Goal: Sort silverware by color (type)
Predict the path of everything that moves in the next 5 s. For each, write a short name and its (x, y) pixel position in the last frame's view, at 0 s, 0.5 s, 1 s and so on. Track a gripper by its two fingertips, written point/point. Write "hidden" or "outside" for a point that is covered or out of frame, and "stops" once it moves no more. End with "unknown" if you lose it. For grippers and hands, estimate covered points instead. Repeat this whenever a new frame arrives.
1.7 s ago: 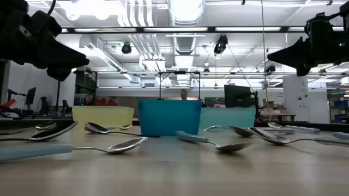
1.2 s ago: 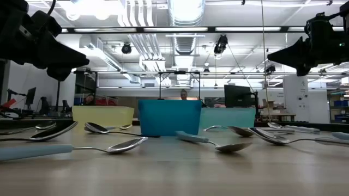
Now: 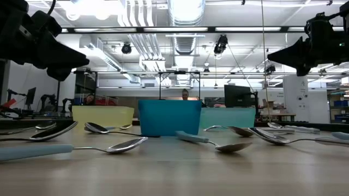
robot's left gripper: (88, 63)/(85, 60) (88, 63)/(85, 60) (88, 63)/(85, 60) (88, 63)/(85, 60) (88, 63)/(85, 60) (88, 63)/(85, 60) (88, 63)/(85, 60) (91, 40)/(88, 36) (89, 10)/(87, 4) outside (114, 14)/(115, 10)
robot's right gripper: (268, 67)/(268, 67) (268, 67)/(268, 67) (268, 67)/(268, 67) (268, 67)/(268, 67) (268, 67)/(268, 67) (268, 67)/(268, 67) (268, 67)/(268, 67) (267, 66)/(267, 66) (265, 39)/(265, 40) (253, 46)/(253, 46) (253, 47)/(253, 47)

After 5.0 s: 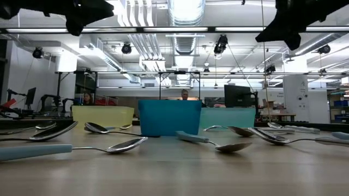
spoon with pale grey handle: (261, 131) (261, 131) (261, 131) (261, 131) (261, 131) (261, 131) (261, 131) (261, 131) (261, 131) (260, 125) (257, 111)
robot's left gripper: (114, 14)/(115, 10) (105, 33)/(106, 29) (109, 41)/(110, 38) (111, 40)/(112, 37) (112, 37)/(114, 35) (114, 30)/(116, 30) stops
robot's right gripper: (253, 47)/(253, 47) (252, 51)/(252, 51) (256, 70)/(256, 71) (252, 84)/(252, 84) (259, 103)/(259, 103) (265, 117)/(265, 117) (269, 119)/(261, 120) (260, 120)/(251, 120) (261, 124)/(253, 123) (267, 143)/(259, 141) (266, 136)/(265, 136)

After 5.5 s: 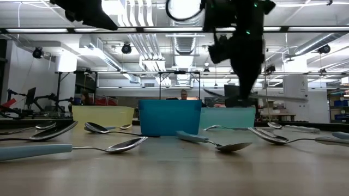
spoon with pale grey handle: (255, 97) (216, 62) (195, 63) (174, 76) (175, 80) (175, 83) (174, 89) (175, 96) (175, 98) (175, 98) hidden
robot's left gripper: (114, 29)/(116, 29) (110, 30)/(112, 31) (106, 36)/(108, 36) (103, 40)/(105, 41) stops
robot's right gripper: (242, 98)/(242, 98) (203, 65)/(203, 66) (184, 68)/(185, 68) (166, 81)/(166, 81) (167, 89)/(168, 89) (169, 90)/(170, 90) (167, 96)/(168, 96) (169, 101)/(170, 101) (170, 102)/(171, 102) (169, 102)/(170, 102) (168, 104)/(169, 104)

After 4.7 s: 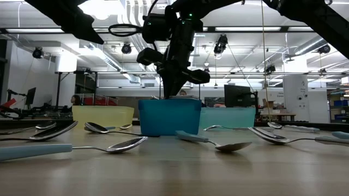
robot's right gripper: (169, 102)/(169, 102) (169, 107)/(170, 107) (167, 111)/(168, 111) (166, 117)/(166, 117) (164, 117)/(166, 117) (164, 117)/(166, 117) (159, 114)/(168, 117) (158, 108)/(167, 111) (163, 114)/(171, 116) (161, 101)/(168, 104) (169, 43)/(172, 47)

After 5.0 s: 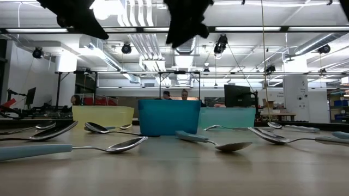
robot's left gripper: (106, 38)/(107, 38) (108, 57)/(110, 54) (99, 75)/(102, 72) (97, 81)/(100, 80) (97, 84)/(101, 83) (60, 86)/(63, 87) (30, 100)/(34, 101) (33, 109)/(39, 109) (28, 118)/(35, 119) (30, 122)/(36, 123) (30, 123)/(38, 124)
robot's right gripper: (169, 43)/(172, 47) (190, 37)/(192, 42) (204, 33)/(205, 38) (206, 40)/(206, 45) (215, 34)/(214, 37) (216, 38)/(215, 40) stops

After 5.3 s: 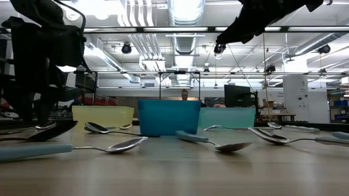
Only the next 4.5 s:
all-metal silver spoon: (27, 129) (27, 129) (27, 129) (28, 129) (38, 116) (69, 82) (91, 69) (99, 75) (97, 84) (95, 92)
robot's left gripper: (29, 122)/(41, 125) (32, 127)/(43, 129) (35, 127)/(45, 130) (42, 129)/(42, 129) (47, 119)/(47, 119) (78, 78)/(78, 78) (104, 65)/(104, 65) (102, 78)/(102, 78) (95, 94)/(95, 94) (100, 100)/(100, 100)
robot's right gripper: (218, 40)/(216, 42) (218, 40)/(216, 42) (219, 42)/(217, 44) (219, 42)/(217, 45) (220, 44)/(218, 46) (220, 44)/(218, 46) stops

